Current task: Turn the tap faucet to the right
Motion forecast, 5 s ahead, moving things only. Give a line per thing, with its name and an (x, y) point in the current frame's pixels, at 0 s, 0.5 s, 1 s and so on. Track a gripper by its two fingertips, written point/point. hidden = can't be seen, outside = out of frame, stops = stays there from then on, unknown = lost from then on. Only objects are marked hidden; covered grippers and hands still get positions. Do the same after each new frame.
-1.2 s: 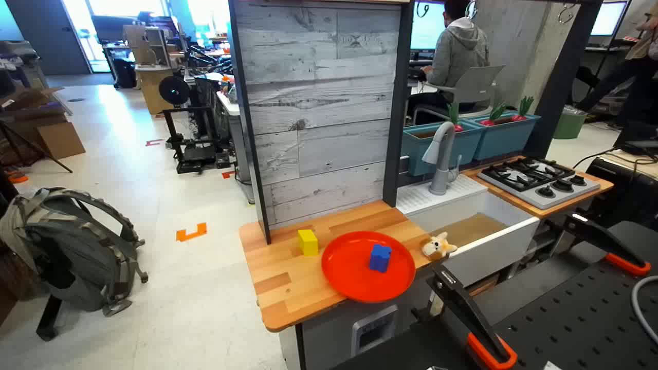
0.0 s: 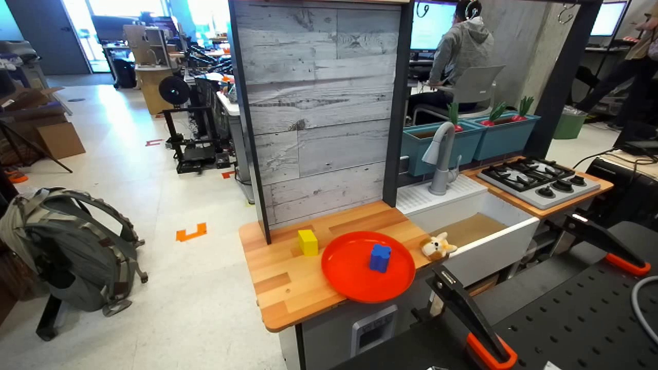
gripper: outside (476, 44)/(426, 33) (449, 93)/(409, 79) (459, 103)/(421, 90) (471, 116)/(433, 105) (473, 119)/(434, 109) (472, 132)/(434, 121) (464, 142)/(432, 133) (449, 145)/(438, 142) (453, 146)/(445, 144) (470, 146)/(461, 146)

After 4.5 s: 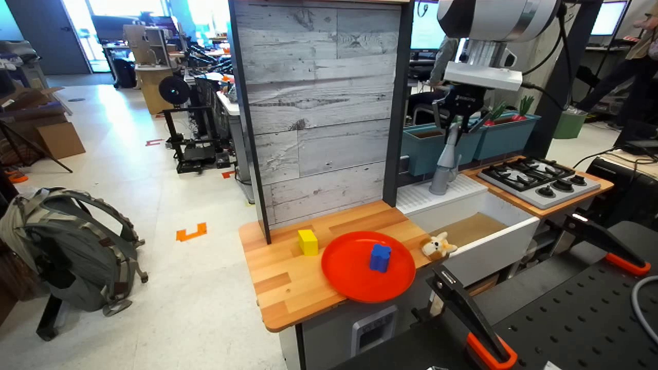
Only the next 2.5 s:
gripper: (455, 146)/(446, 144) (471, 145)/(462, 146) (477, 144)/(469, 146) (485, 142)/(469, 146) (501, 143)/(465, 147) (494, 142)/(458, 143)

